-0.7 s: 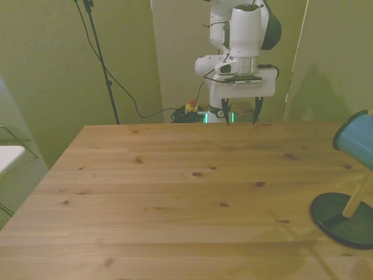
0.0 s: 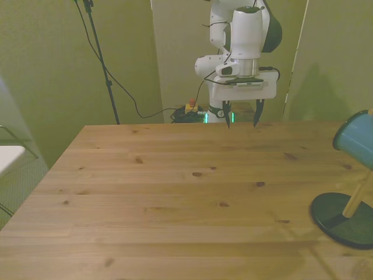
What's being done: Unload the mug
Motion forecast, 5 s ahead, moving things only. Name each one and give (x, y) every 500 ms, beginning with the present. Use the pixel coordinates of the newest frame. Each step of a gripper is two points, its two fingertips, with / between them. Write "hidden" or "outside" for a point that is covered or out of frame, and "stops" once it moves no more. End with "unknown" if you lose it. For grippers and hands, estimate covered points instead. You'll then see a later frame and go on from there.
gripper: (230, 125)/(254, 124) (236, 131)/(260, 131) (247, 126)/(273, 127) (260, 111)/(289, 115) (269, 105)/(301, 110) (285, 109)/(318, 114) (296, 109)/(327, 113) (306, 121)/(336, 121) (326, 134)/(351, 130) (337, 147)/(361, 138) (342, 152)/(363, 142)

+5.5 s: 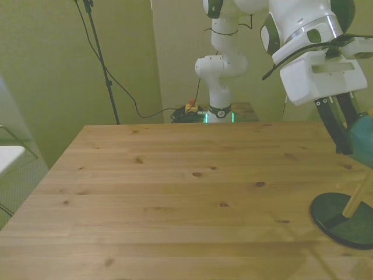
blue mug: (363, 139) (360, 135) (358, 130) (350, 126) (328, 122) (311, 115) (286, 121) (272, 138) (258, 159) (257, 164) (258, 164)
gripper: (348, 149)/(360, 143) (354, 144)/(358, 142) (355, 141)/(355, 141) (342, 130)/(342, 130) (306, 128)/(306, 128) (295, 118)/(295, 118) (271, 123)/(271, 123) (258, 144)/(258, 144) (246, 163)/(246, 163) (246, 165)/(246, 165) (245, 164)/(252, 162)

